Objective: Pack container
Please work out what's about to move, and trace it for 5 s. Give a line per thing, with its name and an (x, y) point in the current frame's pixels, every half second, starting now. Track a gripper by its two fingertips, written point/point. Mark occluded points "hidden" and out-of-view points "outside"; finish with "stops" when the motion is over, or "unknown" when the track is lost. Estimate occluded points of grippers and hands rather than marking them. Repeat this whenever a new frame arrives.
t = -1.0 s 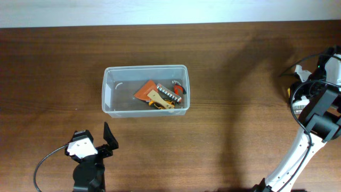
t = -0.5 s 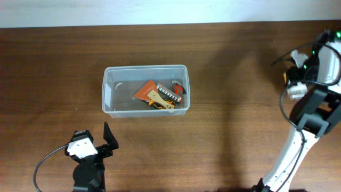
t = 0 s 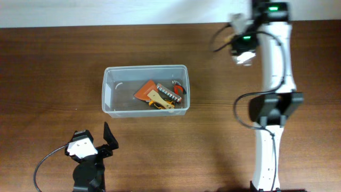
clear pack of colored markers: (240, 51) (186, 71) (153, 87) (150, 95) (144, 99) (137, 101) stops
robot's right gripper: (233, 53)/(245, 46) (169, 75)/(176, 64) (149, 92)/(155, 80) (152, 102)/(158, 90) (153, 104)/(162, 88) (220, 32)/(249, 18) (231, 31)/(259, 21) (231, 29)/(260, 18) outside (264, 88)/(308, 74) (241, 114)/(275, 102)

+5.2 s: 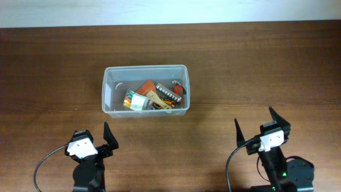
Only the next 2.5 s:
robot's right gripper: (236, 119)/(268, 108) (233, 123)/(263, 113) (231, 120)/(259, 112) (235, 118)/(264, 114) stops

